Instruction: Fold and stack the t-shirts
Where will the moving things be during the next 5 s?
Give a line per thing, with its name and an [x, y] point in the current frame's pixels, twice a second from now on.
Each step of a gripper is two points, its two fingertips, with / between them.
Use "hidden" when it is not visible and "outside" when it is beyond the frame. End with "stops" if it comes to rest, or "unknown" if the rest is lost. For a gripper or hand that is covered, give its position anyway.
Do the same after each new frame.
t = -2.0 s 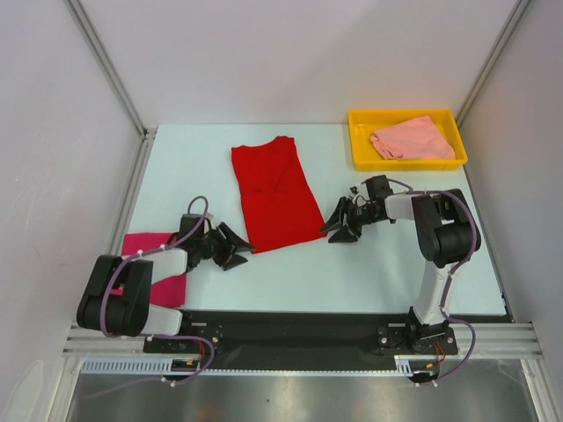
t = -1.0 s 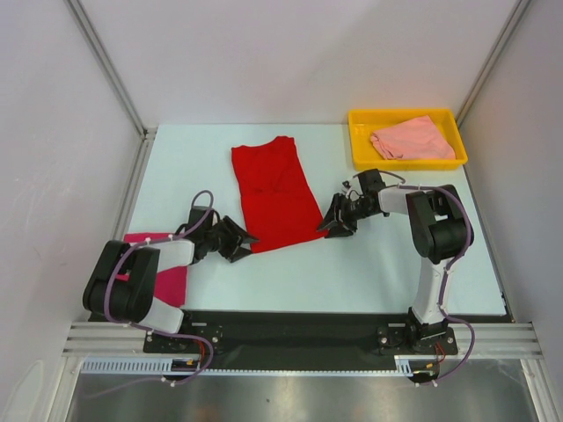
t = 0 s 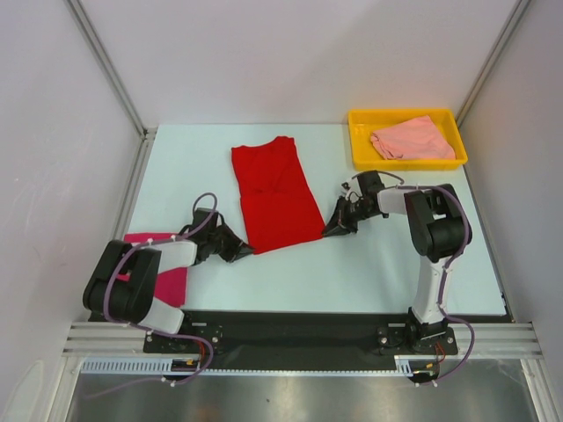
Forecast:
red t-shirt: [276, 197] [282, 232] [282, 236] [282, 236] [282, 236] [282, 236] [282, 231] [282, 221] [281, 211] [281, 204] [282, 198]
robot's left gripper: [253, 250]/[253, 250] [241, 285]/[241, 285] [242, 292]/[242, 292] [240, 294]/[243, 292] [243, 296]/[253, 287] [247, 296]/[251, 291] [245, 295]/[245, 295] [248, 249]/[248, 249] [248, 203]/[248, 203] [252, 179]/[252, 179] [255, 173]/[255, 173]
robot's right gripper: [323, 236]/[323, 236] [326, 285]/[326, 285] [325, 292]/[325, 292] [323, 287]/[323, 287] [324, 291]/[324, 291] [324, 291]/[324, 291] [324, 292]/[324, 292] [316, 248]/[316, 248] [313, 202]/[313, 202] [311, 180]/[311, 180] [313, 175]/[313, 175]

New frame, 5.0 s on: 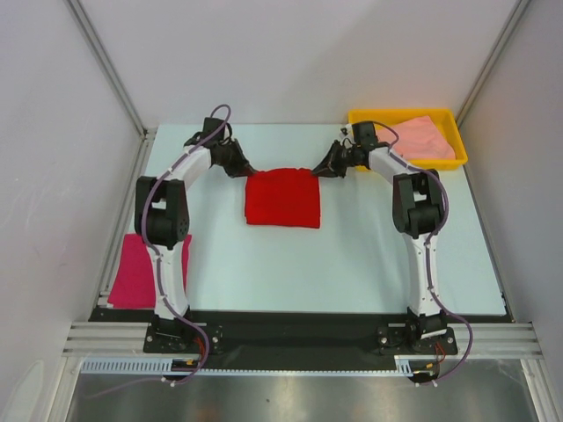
red t-shirt: [282, 198] [283, 195] [283, 195] [282, 192] [279, 184] stops
robot's left gripper: [255, 173]/[255, 173] [237, 158]/[247, 152] [278, 183]/[278, 182] [273, 170]/[274, 169] [261, 156]/[262, 152] [261, 155]/[264, 152] [257, 188]/[258, 186] [251, 196]/[255, 192] [257, 206]/[259, 203] [245, 205]/[251, 200] [198, 180]/[211, 169]
robot's right gripper: [313, 174]/[313, 174] [313, 153]/[323, 160] [293, 181]/[293, 181] [295, 167]/[295, 167] [298, 153]/[298, 153] [304, 140]/[304, 140] [281, 169]/[282, 169] [289, 168]/[289, 168] [286, 203]/[287, 204] [307, 200]/[311, 202] [269, 214]/[288, 194]

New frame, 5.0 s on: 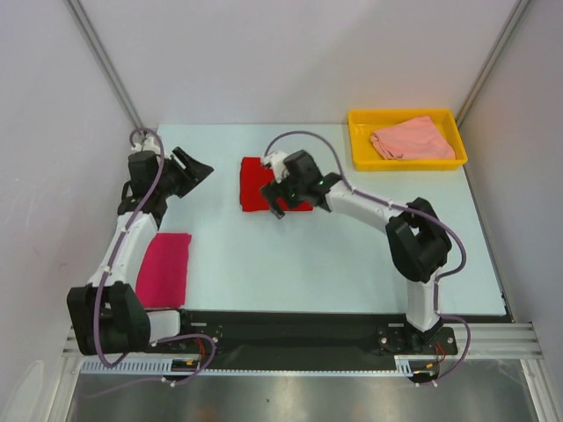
red t-shirt: [277, 183] [277, 183] [277, 183] [281, 178] [282, 176] [282, 175] [283, 175] [283, 174] [284, 174] [272, 191] [232, 208]
robot's left gripper: [199, 179]/[211, 169] [184, 194]/[196, 179] [186, 210]/[199, 189] [214, 214]/[222, 189] [248, 194]/[255, 170] [257, 186]/[263, 163] [258, 187]/[265, 168] [255, 183]/[262, 167] [259, 177]/[259, 177] [242, 182]/[242, 182] [209, 194]/[209, 194]
robot's right gripper: [272, 211]/[292, 193] [261, 221]/[266, 197] [256, 208]/[257, 198] [263, 198]/[263, 197] [265, 189]/[265, 189] [272, 186]/[272, 186] [274, 189]/[274, 188] [274, 187]/[274, 186] [273, 185]/[274, 185] [291, 208]/[312, 189] [313, 238]/[337, 218]

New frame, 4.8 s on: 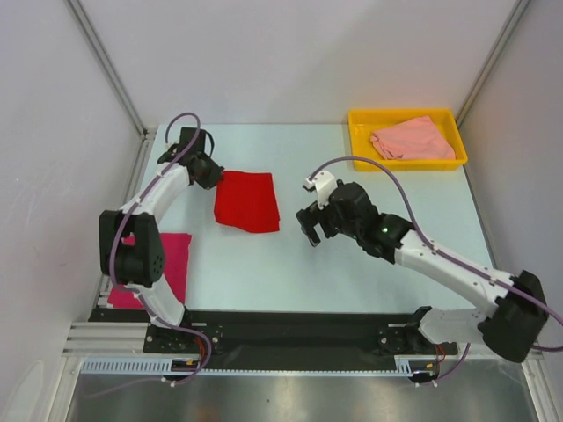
red t-shirt: [246, 201] [215, 215] [185, 222] [170, 218] [159, 214] [155, 213] [152, 219] [151, 227] [150, 236] [153, 251] [154, 260]
robot's left gripper: [222, 180]/[222, 180] [187, 197]/[187, 197] [151, 202]/[151, 202] [137, 194]/[137, 194] [128, 190]/[128, 190] [122, 191]/[122, 191] [117, 200]/[117, 200] [110, 205]/[110, 205] [112, 219]/[112, 219] [113, 257]/[113, 257] [126, 279]/[126, 279]
robot's right gripper: [303, 228]/[328, 208] [316, 241]/[341, 221] [314, 247]/[338, 226] [309, 254]/[332, 232] [309, 255]/[331, 233] [308, 257]/[331, 234] [308, 259]/[330, 236] [308, 260]/[330, 238] [307, 262]/[329, 240] [310, 265]/[332, 243] [248, 243]/[259, 239]

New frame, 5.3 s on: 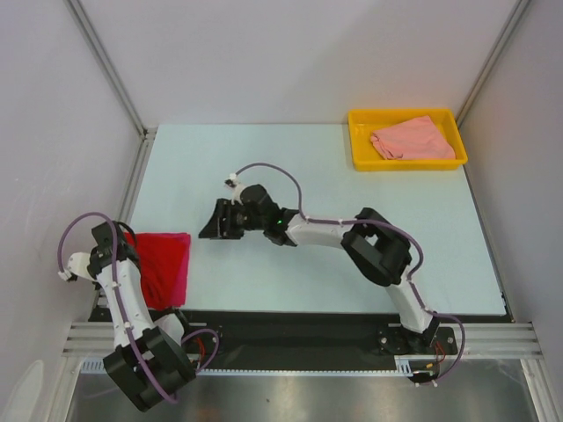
folded magenta t-shirt: [151, 271] [151, 271] [151, 271] [151, 271] [152, 270] [156, 268] [160, 265] [161, 265] hidden hidden hidden
robot's left gripper: [129, 285]/[129, 285] [131, 286]/[131, 286] [132, 287]/[132, 287] [133, 287]/[133, 287] [133, 287]/[133, 287] [133, 287]/[133, 287] [140, 290]/[140, 290] [145, 292]/[145, 292] [148, 313]/[146, 283] [124, 291]/[123, 260] [114, 251]/[132, 227]
robot's right gripper: [200, 237]/[210, 238] [175, 258]/[184, 260] [176, 255]/[186, 256] [174, 239]/[184, 240] [177, 245]/[182, 245] [176, 234]/[176, 234] [181, 222]/[181, 222] [181, 220]/[181, 220] [189, 218]/[196, 219] [208, 208]/[222, 207] [208, 266]/[225, 263]

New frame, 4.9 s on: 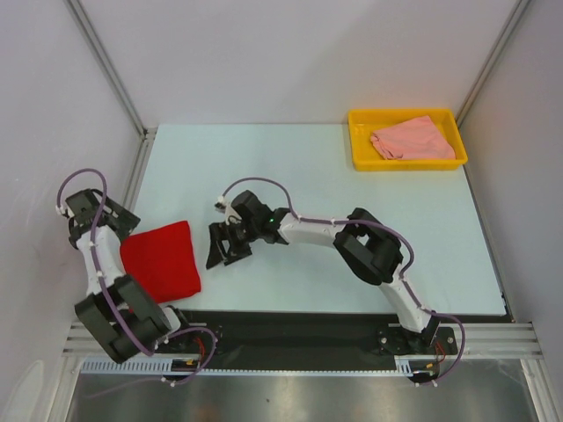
robot's left gripper: [114, 251]/[132, 227] [105, 245]/[123, 222] [116, 250]/[131, 230] [112, 252]/[126, 234] [117, 246]/[122, 239] [119, 239]/[119, 239] [107, 253]/[120, 236] [134, 285]/[137, 275] [152, 277]/[157, 263] [219, 234]/[242, 217] unknown
robot's right gripper: [208, 266]/[225, 263] [197, 278]/[211, 275] [199, 282]/[212, 281] [196, 288]/[207, 287] [195, 287]/[199, 287] [197, 289]/[197, 289] [203, 287]/[209, 286] [237, 262]/[244, 260] [290, 254]/[299, 253] [332, 255]/[351, 261] unknown

